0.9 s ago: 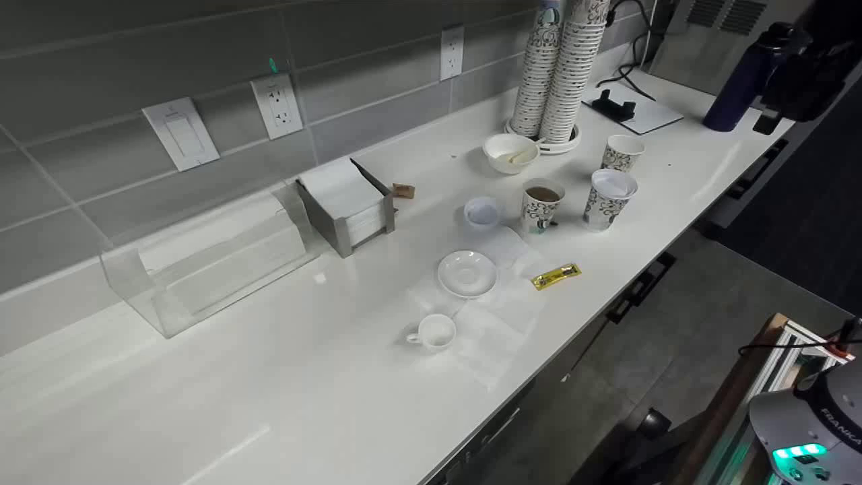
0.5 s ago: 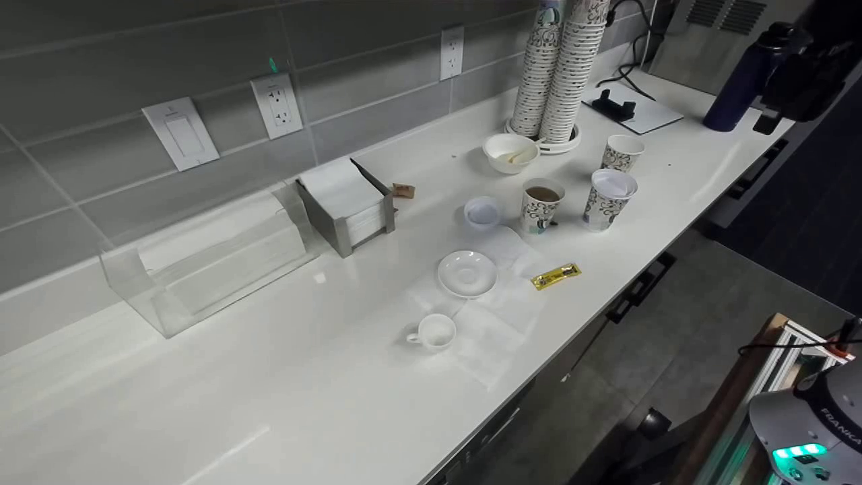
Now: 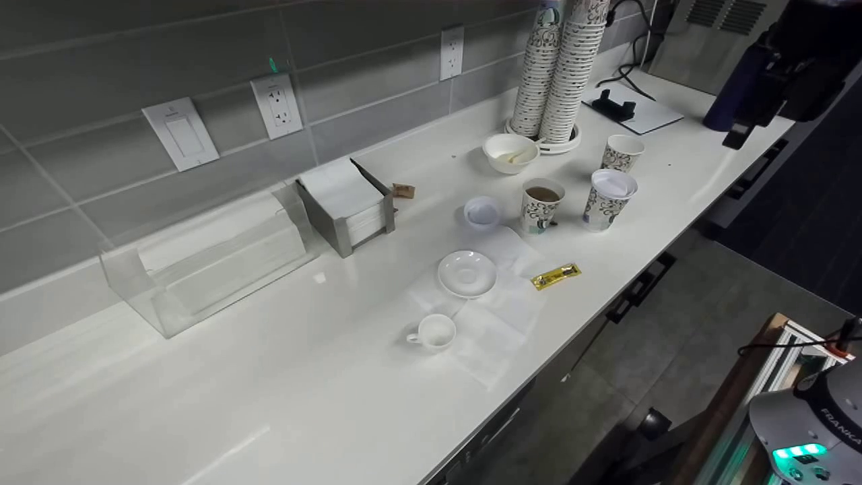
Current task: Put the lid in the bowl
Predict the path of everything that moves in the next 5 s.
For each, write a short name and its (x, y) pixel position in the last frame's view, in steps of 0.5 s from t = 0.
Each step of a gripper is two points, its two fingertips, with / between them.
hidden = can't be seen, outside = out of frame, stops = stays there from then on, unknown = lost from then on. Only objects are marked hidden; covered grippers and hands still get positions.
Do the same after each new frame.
gripper: (760, 122)/(733, 143) (663, 192)/(654, 220) (610, 245)/(605, 280) (594, 241)/(586, 275) (529, 201)/(509, 233) (510, 190)/(488, 219) (495, 184)/(474, 212) (481, 188)/(460, 216) (474, 198)/(454, 222) (477, 205)/(463, 219) (474, 214)/(462, 227)

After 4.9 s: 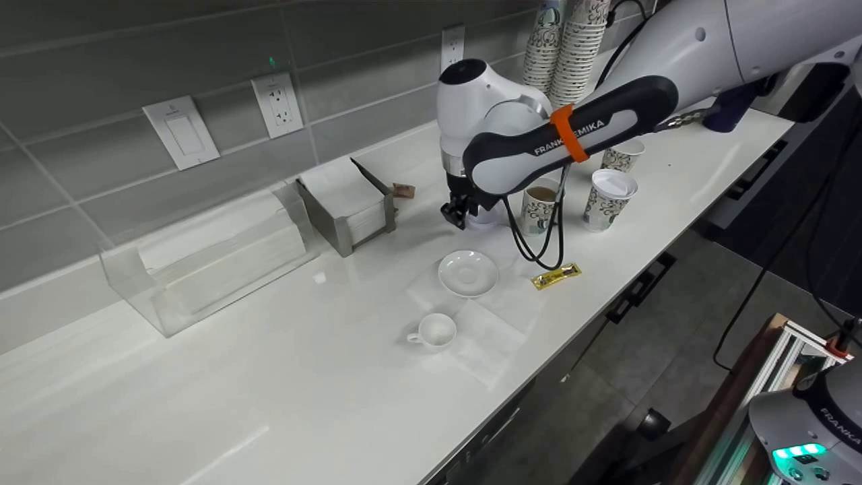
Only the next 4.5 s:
white plastic lid: (482, 213) (483, 213) (481, 208) (470, 179) (482, 142) (499, 110) (508, 105) (513, 118) (510, 137) (504, 152)
gripper: (473, 213)/(461, 226) (476, 216)/(467, 225) (471, 218)/(470, 219) (457, 188)/(455, 189) (459, 145)/(458, 146) (487, 108)/(485, 109) (496, 106)/(494, 107) (502, 132)/(500, 133) (507, 126)/(500, 127) (524, 110)/(499, 116)

